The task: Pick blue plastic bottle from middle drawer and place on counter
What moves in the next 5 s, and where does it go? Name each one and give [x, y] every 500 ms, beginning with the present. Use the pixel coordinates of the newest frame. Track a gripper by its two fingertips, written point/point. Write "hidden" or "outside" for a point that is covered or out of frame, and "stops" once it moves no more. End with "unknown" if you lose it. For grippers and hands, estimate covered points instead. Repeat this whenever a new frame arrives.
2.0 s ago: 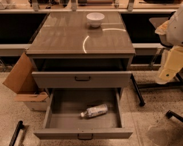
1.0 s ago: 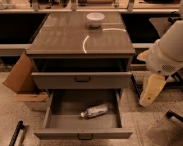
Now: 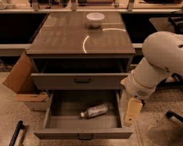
clear plastic bottle: [95, 111] [95, 111] [95, 111] [95, 111] [95, 111] [95, 111] [95, 111] [95, 111] [95, 111] [96, 112] [97, 115]
robot gripper: [127, 125]/[121, 83] [117, 126]/[114, 88] [108, 126]/[106, 94] [101, 126]/[101, 97] [99, 126]/[98, 98] [98, 126]/[97, 98] [99, 126]/[95, 98] [98, 125]/[93, 100] [98, 124]/[93, 103] [98, 123]/[94, 105] [98, 120]/[96, 108]

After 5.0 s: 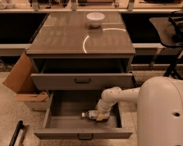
clear plastic bottle: [97, 115] [100, 114] [105, 110] [112, 105] [113, 102] [118, 92] [123, 81] [122, 74] [117, 57] [108, 43] [103, 38]
robot gripper: [98, 120]/[96, 108] [102, 119]/[99, 107] [107, 117]/[104, 104] [113, 112]/[109, 98] [115, 109]/[111, 96] [121, 99]/[115, 85] [127, 89]/[121, 73] [125, 82]/[118, 66] [119, 66]/[114, 48] [109, 51]/[106, 35] [104, 45]/[103, 30]

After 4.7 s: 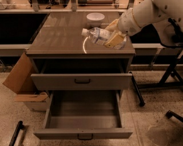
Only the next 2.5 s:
clear plastic bottle: [105, 38] [103, 38] [100, 37] [98, 36] [99, 36] [100, 35]
robot gripper: [106, 46]/[104, 30] [103, 44]/[102, 30] [100, 43]/[100, 30] [98, 42]/[99, 28] [98, 43]/[101, 26] [98, 44]/[102, 23]

